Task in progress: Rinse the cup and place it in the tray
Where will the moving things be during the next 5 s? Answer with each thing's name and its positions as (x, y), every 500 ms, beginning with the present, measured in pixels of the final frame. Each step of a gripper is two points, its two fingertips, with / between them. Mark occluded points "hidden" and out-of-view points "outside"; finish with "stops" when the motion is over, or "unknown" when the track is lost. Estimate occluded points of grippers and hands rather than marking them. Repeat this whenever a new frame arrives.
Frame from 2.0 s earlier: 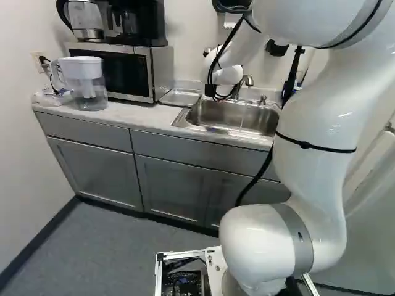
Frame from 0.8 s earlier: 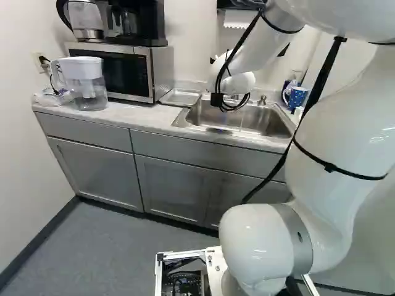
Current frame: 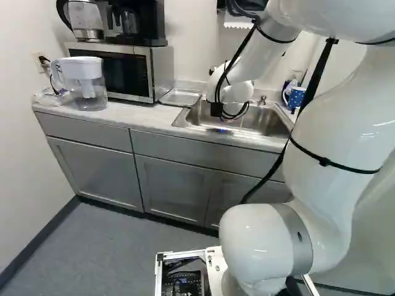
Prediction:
black cup: (217, 103) (219, 103) (220, 104) (223, 105) (228, 106) (233, 106) (239, 108) (244, 109) stops
robot gripper: (210, 98)/(225, 99) (212, 99)/(226, 100) (213, 100)/(228, 101) (216, 101)/(230, 102) (221, 101)/(235, 103) (227, 102)/(241, 103) (233, 102)/(247, 104) (237, 104)/(252, 105) stops

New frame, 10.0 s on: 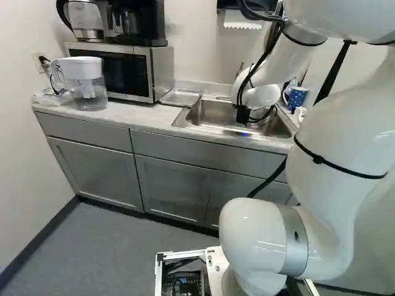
black cup: (244, 109) (244, 109) (244, 109) (244, 109) (244, 109) (240, 109) (232, 107) (224, 103) (218, 98) (217, 91) (218, 89)
robot gripper: (238, 104)/(252, 105) (238, 104)/(252, 105) (238, 104)/(252, 105) (238, 104)/(252, 105) (238, 104)/(252, 105) (234, 103)/(248, 105) (226, 101)/(240, 102) (217, 97)/(231, 99) (211, 92)/(225, 94) (211, 86)/(225, 88) (211, 84)/(225, 85)

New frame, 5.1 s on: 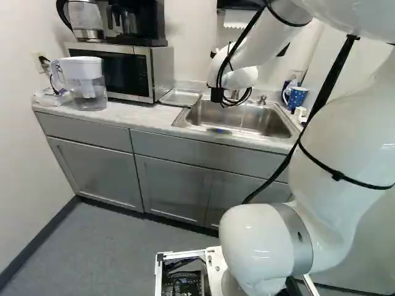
robot gripper: (211, 83)/(225, 85) (212, 82)/(226, 86) (215, 80)/(226, 89) (218, 79)/(225, 91) (220, 79)/(224, 92) (221, 80)/(223, 93) (222, 81)/(221, 94) stops

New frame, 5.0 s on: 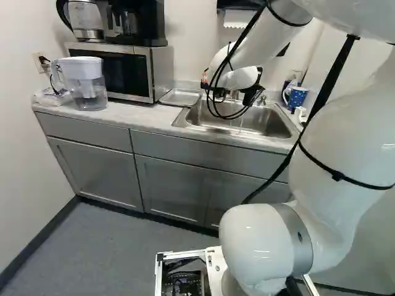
black cup: (217, 88) (217, 88) (217, 88) (218, 88) (217, 88) (217, 88) (218, 88) (218, 88) (217, 88) (217, 88) (210, 83)
robot gripper: (224, 83)/(219, 96) (224, 83)/(218, 96) (224, 83)/(218, 96) (223, 81)/(221, 95) (221, 80)/(222, 93) (220, 79)/(224, 92) (218, 79)/(225, 91) (216, 79)/(226, 89) (214, 80)/(226, 87) (212, 81)/(225, 85) (204, 77)/(218, 80)

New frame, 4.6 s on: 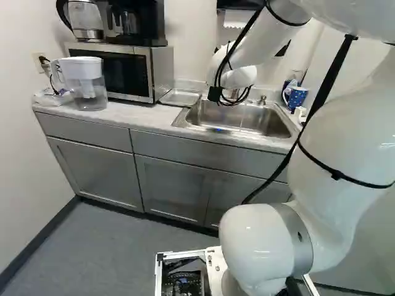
black cup: (217, 88) (208, 81) (199, 78) (190, 76) (185, 75) (184, 79) (184, 84) (183, 87) stops
robot gripper: (212, 81)/(225, 85) (202, 76)/(216, 78) (193, 73)/(207, 75) (183, 72)/(197, 73) (178, 71)/(192, 71) (177, 74)/(191, 75) (177, 80)/(191, 80) (176, 84)/(193, 84) (174, 83)/(196, 83) (173, 78)/(197, 78) (174, 71)/(198, 71)

